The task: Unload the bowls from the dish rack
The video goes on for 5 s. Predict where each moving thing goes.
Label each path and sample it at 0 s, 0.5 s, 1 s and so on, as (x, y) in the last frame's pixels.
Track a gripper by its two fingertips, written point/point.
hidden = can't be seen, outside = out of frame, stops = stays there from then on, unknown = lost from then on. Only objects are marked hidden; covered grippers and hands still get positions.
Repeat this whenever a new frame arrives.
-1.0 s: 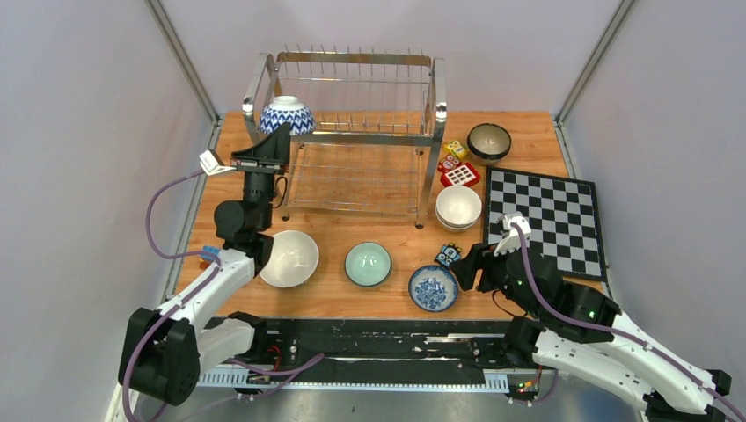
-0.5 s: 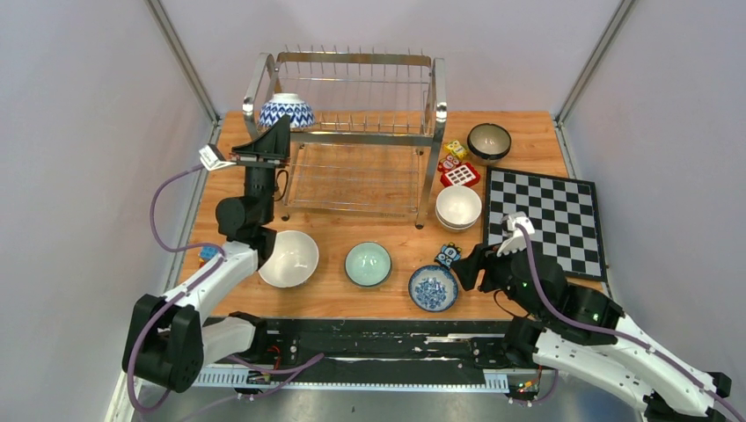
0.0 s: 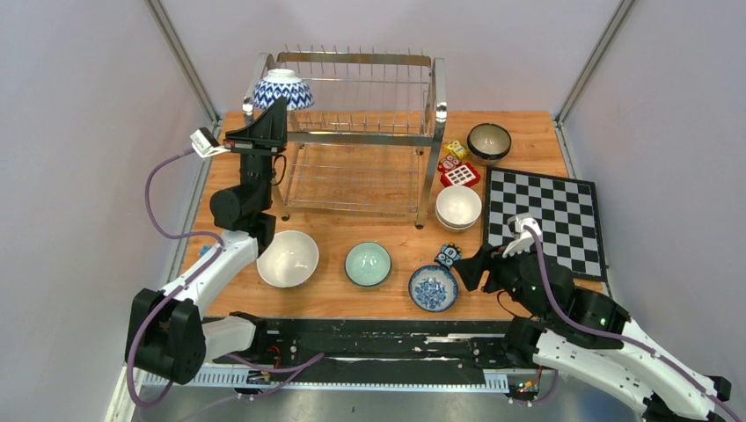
blue zigzag bowl with red patterned interior: (283, 91) (275, 93) (312, 147) (349, 207) (381, 259) (394, 285) (397, 290) (397, 292) (405, 288) (425, 278) (441, 275)
robot's left gripper: (283, 97)/(283, 97) (284, 95)/(284, 95) (321, 161)/(321, 161) (351, 238)/(351, 238) (375, 281)/(375, 281) (378, 301)/(378, 302) (379, 304)/(379, 304) (380, 306)/(380, 306) (387, 300)/(380, 309) (364, 260)/(371, 301) (341, 254)/(372, 286)
robot's right gripper: (455, 261)/(475, 256) (460, 253)/(482, 246) (464, 236)/(488, 228) (456, 218)/(483, 209) (434, 230)/(460, 216) (431, 246)/(455, 230) (418, 271)/(435, 256) (413, 282)/(422, 273) (418, 275)/(419, 274) (454, 259)/(455, 259) (461, 267)/(462, 266)

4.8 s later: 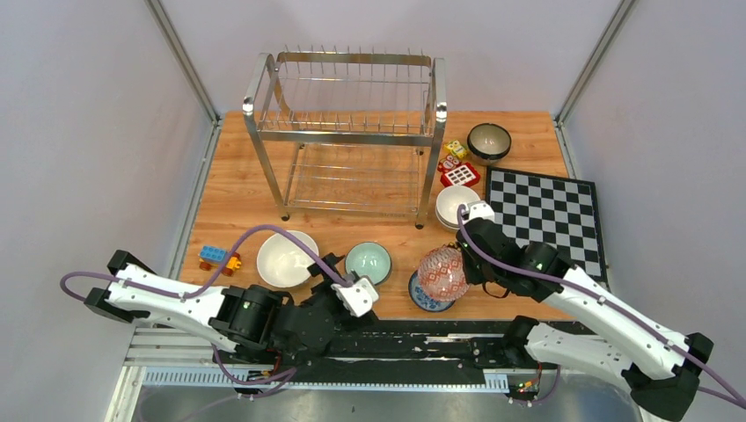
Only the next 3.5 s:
blue zigzag bowl with red patterned interior: (443, 274) (436, 277) (433, 283) (431, 286) stops
robot's left gripper: (346, 257)/(372, 293) (331, 256)/(367, 282) (329, 260)/(364, 284) stops
robot's right gripper: (466, 267)/(467, 266) (458, 272)/(458, 272) (453, 278)/(453, 278) (451, 283)/(453, 283) (443, 283)/(455, 281) (452, 283)/(455, 283) (453, 285)/(454, 285) (448, 279)/(467, 279)

